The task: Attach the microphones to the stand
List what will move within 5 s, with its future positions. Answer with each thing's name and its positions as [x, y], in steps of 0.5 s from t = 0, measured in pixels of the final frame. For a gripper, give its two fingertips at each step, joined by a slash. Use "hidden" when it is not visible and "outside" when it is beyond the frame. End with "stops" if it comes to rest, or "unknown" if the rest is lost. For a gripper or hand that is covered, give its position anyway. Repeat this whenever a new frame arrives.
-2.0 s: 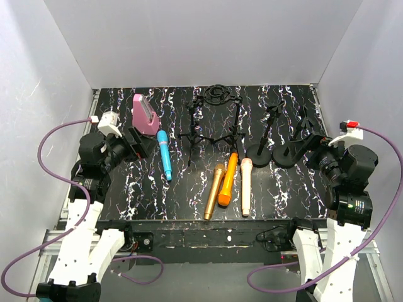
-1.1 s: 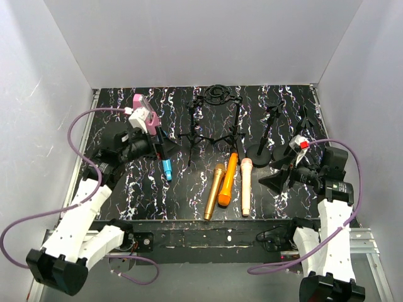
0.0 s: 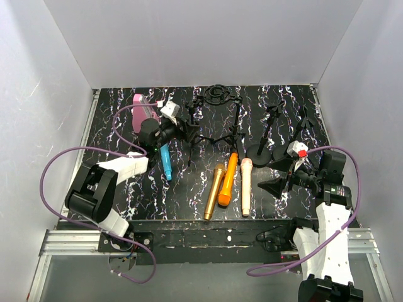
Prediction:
black tripod stand with clip: [194, 129] [194, 129] [192, 141] [190, 153] [188, 164] [186, 168] stops
robot's left gripper: [189, 120]/[199, 126] [193, 116]/[196, 118] [193, 120]/[195, 121] [190, 135]/[191, 136] [189, 154]/[190, 155] [176, 147]/[188, 166] [161, 145]/[178, 163] [147, 124]/[168, 129] [132, 117]/[149, 106] [138, 139]/[154, 126] [143, 151]/[160, 139]

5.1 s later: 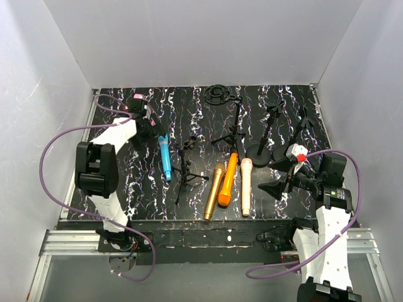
blue microphone: [164, 155] [164, 155] [164, 155] [158, 146] [149, 125] [163, 106] [185, 99] [195, 103] [196, 107] [195, 110] [194, 112]
robot's left gripper: [146, 148]/[164, 138] [155, 152]/[168, 147] [158, 154]/[167, 152] [157, 154]/[164, 153] [139, 118]/[147, 118] [165, 101]/[172, 105] [191, 93]/[196, 98] [198, 98]/[203, 104] [199, 104]/[204, 109] [197, 110]/[201, 116] [196, 111]/[200, 117]

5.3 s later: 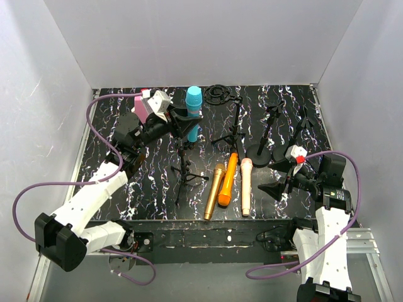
blue microphone: [193, 113] [195, 112] [197, 111] [196, 112] [196, 112] [196, 112] [196, 112] [196, 112] [195, 108] [171, 90] [114, 70]
black tripod stand with clip: [186, 168] [186, 168] [186, 168] [186, 168] [186, 168] [186, 168] [186, 168] [186, 168] [184, 167] [159, 147] [120, 130]
robot's left gripper: [196, 112]/[201, 118] [195, 112]/[200, 117] [188, 121]/[204, 131] [177, 121]/[195, 135] [161, 145]/[177, 158] [170, 157]/[185, 166] [177, 150]/[188, 159] [182, 151]/[189, 158] [185, 152]/[186, 153] [163, 135]/[165, 136] [118, 117]/[120, 117]

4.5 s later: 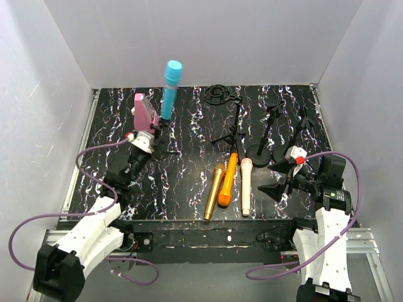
blue microphone: [170, 89] [111, 69] [101, 59] [95, 58] [90, 57] stops
black tripod stand with clip: [158, 145] [118, 129] [114, 121] [113, 119] stops
robot's left gripper: [160, 134]/[162, 135] [117, 116]/[119, 117] [109, 103]/[111, 103] [107, 103]/[110, 103] [106, 106]/[114, 106] [92, 111]/[114, 107] [107, 124]/[125, 116] [170, 156]/[184, 153] [193, 186]/[212, 189] [203, 185]/[217, 188] [207, 184]/[214, 185]

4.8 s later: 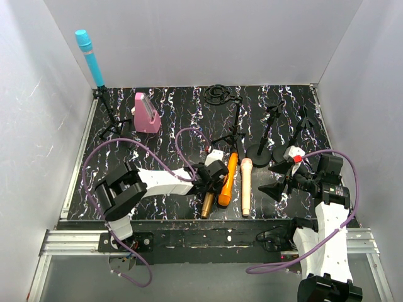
gold microphone: [211, 190] [203, 189] [192, 179] [202, 171] [214, 159] [233, 147] [241, 145] [243, 147] [245, 153] [246, 157] [236, 154]
robot's left gripper: [206, 183]/[217, 186] [197, 187]/[204, 189] [193, 173]/[199, 174] [204, 165]/[209, 167] [216, 154]/[221, 156] [240, 140]/[244, 143] [245, 139]/[250, 142] [241, 138]/[250, 143] [232, 139]/[248, 144] [242, 144]/[255, 147] [245, 146]/[250, 149]
robot's right gripper: [258, 186]/[267, 169] [258, 186]/[267, 169] [257, 188]/[265, 170] [255, 197]/[259, 175] [246, 197]/[245, 177] [236, 176]/[233, 164] [231, 169]/[230, 163] [233, 171]/[232, 167] [237, 179]/[236, 174] [238, 182]/[237, 177] [239, 185]/[237, 177]

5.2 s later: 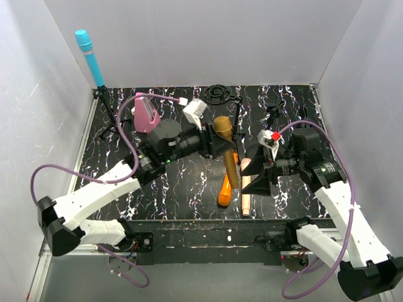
gold microphone: [227, 151] [205, 99] [208, 73] [211, 79] [214, 85] [217, 94] [217, 100] stops
robot's left gripper: [228, 140]/[234, 142] [202, 81]/[211, 85] [204, 54]/[212, 56] [207, 44]/[216, 46] [211, 62]/[219, 64] [213, 85]/[223, 87] [198, 77]/[220, 83] [181, 106]/[201, 113] [188, 132]/[204, 140] [210, 147]/[226, 160] [222, 143]/[239, 156]
robot's right gripper: [241, 190]/[240, 174] [247, 203]/[248, 183] [250, 200]/[253, 179] [250, 201]/[253, 179] [250, 200]/[253, 179] [250, 200]/[254, 179] stops

